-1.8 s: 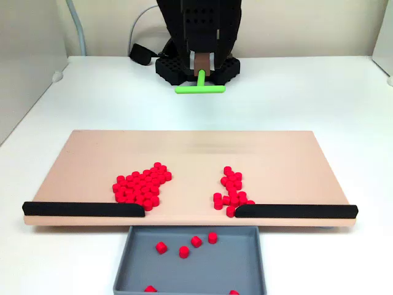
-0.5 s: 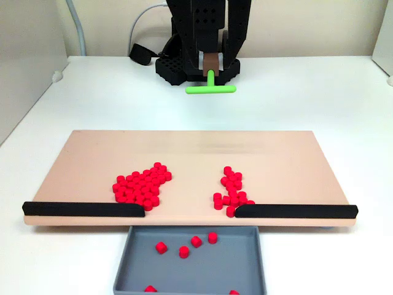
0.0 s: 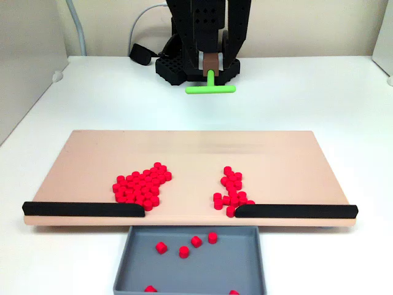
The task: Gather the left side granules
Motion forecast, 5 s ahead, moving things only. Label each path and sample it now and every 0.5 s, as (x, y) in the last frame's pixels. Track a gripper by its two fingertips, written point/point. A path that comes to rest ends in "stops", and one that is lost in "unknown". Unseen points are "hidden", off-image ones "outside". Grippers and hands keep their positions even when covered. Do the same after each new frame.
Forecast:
green T-shaped pusher with brown handle: (211, 75) (209, 77) (204, 74) (232, 91) (259, 108) (279, 126) (293, 145) (299, 159) (299, 170) (298, 177) (292, 178)
gripper: (201, 64)/(211, 64) (201, 65)/(210, 65) (201, 62)/(209, 63) (252, 63)/(260, 65) (285, 84)/(291, 87) (301, 116)/(307, 121) (313, 133)/(315, 139) (322, 152)/(325, 158) (324, 163)/(327, 169) (320, 170)/(323, 176) (307, 172)/(309, 179)

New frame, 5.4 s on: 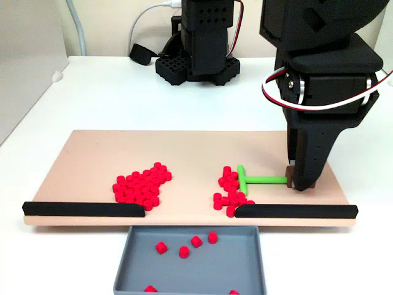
green T-shaped pusher with brown handle: (276, 179) (262, 178) (244, 181) (233, 182) (240, 178) (255, 147) (243, 110) (212, 80) (198, 75) (190, 75) (191, 77)
cluster of red granules: (230, 184) (217, 183) (200, 184) (189, 185) (185, 186) stops
red granule: (227, 170) (219, 169) (206, 167) stops
gripper: (294, 174)/(295, 181) (279, 172)/(280, 179) (262, 174)/(263, 182) (251, 175)/(252, 182) (248, 175)/(249, 183) (285, 142)/(288, 148) (251, 77)/(260, 80) (194, 60)/(204, 60) (187, 63)/(196, 63) (177, 63)/(187, 63) (180, 66)/(190, 66)

